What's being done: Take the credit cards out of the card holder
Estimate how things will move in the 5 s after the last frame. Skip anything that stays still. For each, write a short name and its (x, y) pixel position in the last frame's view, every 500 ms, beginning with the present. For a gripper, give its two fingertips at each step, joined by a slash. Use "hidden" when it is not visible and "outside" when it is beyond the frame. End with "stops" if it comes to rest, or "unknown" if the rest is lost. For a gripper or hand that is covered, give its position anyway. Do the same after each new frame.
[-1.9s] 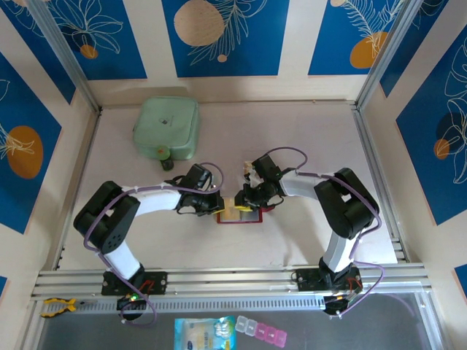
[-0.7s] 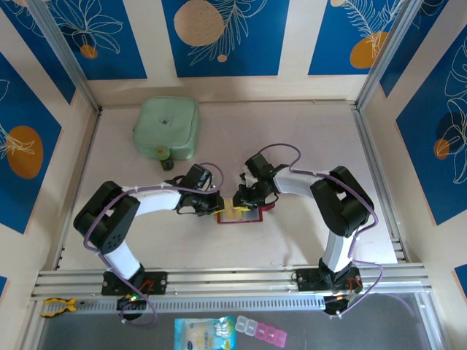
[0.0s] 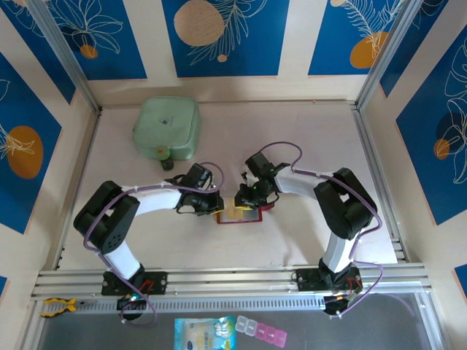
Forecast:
gold credit card: (234, 209) (234, 209) (234, 209) (234, 209) (234, 209) (241, 206) (247, 197) (253, 185) (256, 173) (258, 161) (257, 161)
robot's right gripper: (241, 200)/(245, 200) (243, 196)/(246, 196) (244, 198)/(249, 199) (243, 201)/(247, 202) (243, 202)/(245, 202) (249, 198)/(249, 199) (259, 195)/(259, 195) (265, 177)/(265, 177) (267, 163)/(267, 163) (269, 151)/(269, 151) (269, 158)/(269, 156)

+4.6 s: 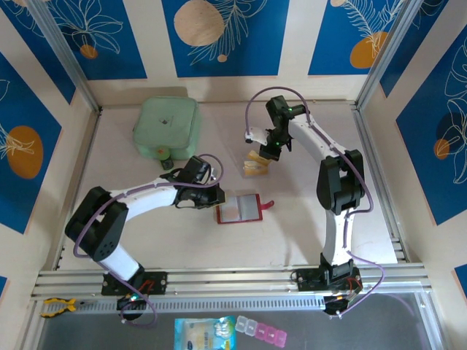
robot's left gripper: (222, 200)/(224, 200) (220, 201)/(222, 200) (220, 201)/(222, 200) (219, 203)/(221, 203) (217, 209)/(219, 209) (217, 210)/(218, 210) (216, 210)/(218, 210) (216, 210)/(217, 210) (216, 211)/(217, 210) (215, 210)/(217, 209) (223, 205)/(229, 203)
robot's right gripper: (269, 151)/(269, 151) (269, 158)/(269, 156) (268, 155)/(269, 154) (259, 163)/(259, 163) (248, 180)/(248, 180) (239, 191)/(243, 191) (232, 197)/(237, 198) (232, 202)/(236, 203) (238, 201)/(242, 202) (241, 204)/(244, 204) (243, 204)/(244, 205)

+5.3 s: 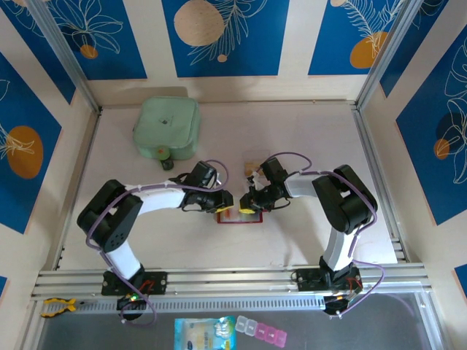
robot's left gripper: (227, 207)/(233, 204) (229, 207)/(233, 206) (231, 206)/(234, 204) (239, 201)/(243, 199) (250, 203)/(255, 201) (248, 202)/(255, 200) (228, 200)/(233, 199) (221, 207)/(223, 207) (219, 207)/(222, 206) (222, 206)/(222, 206) (222, 210)/(223, 210)
robot's right gripper: (243, 204)/(244, 205) (242, 204)/(244, 204) (243, 198)/(246, 199) (255, 190)/(258, 191) (261, 192)/(265, 194) (262, 194)/(266, 195) (251, 196)/(255, 197) (245, 197)/(249, 198) (242, 200)/(246, 201) stops

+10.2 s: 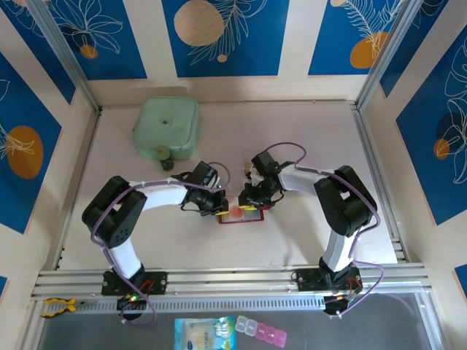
white card with red circle: (236, 209) (236, 209) (235, 209) (235, 208) (244, 206) (250, 190) (256, 174) (257, 156) (255, 149) (255, 157) (255, 157)
robot's left gripper: (227, 211)/(228, 211) (227, 211)/(227, 211) (227, 211)/(227, 211) (227, 211)/(227, 211) (227, 211)/(227, 211) (226, 211)/(228, 210) (226, 204)/(229, 203) (220, 197)/(223, 196) (217, 197)/(220, 195) stops
robot's right gripper: (245, 201)/(249, 202) (244, 201)/(248, 202) (243, 201)/(246, 202) (244, 199)/(245, 200) (253, 197)/(253, 197) (262, 191)/(262, 191) (270, 172)/(270, 172) (268, 148)/(269, 148) (267, 143)/(267, 143) stops

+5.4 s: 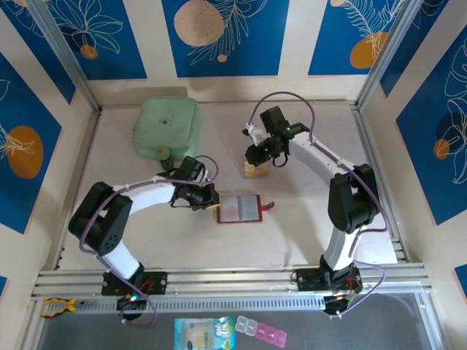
robot's left gripper: (217, 203)/(219, 203) (218, 211)/(219, 210) (218, 212)/(219, 211) (218, 212)/(219, 211) (218, 212)/(219, 211) (218, 212)/(219, 211) (217, 208)/(221, 206) (226, 209)/(231, 206) (230, 209)/(233, 207) (232, 205)/(235, 204) (241, 201)/(243, 200)
robot's right gripper: (255, 153)/(256, 152) (245, 172)/(246, 172) (234, 195)/(239, 195) (230, 201)/(236, 202) (233, 202)/(239, 203) (237, 203)/(242, 204) (240, 205)/(243, 206) (240, 205)/(243, 206) (240, 205)/(243, 206) (243, 196)/(246, 198) (254, 188)/(258, 190)

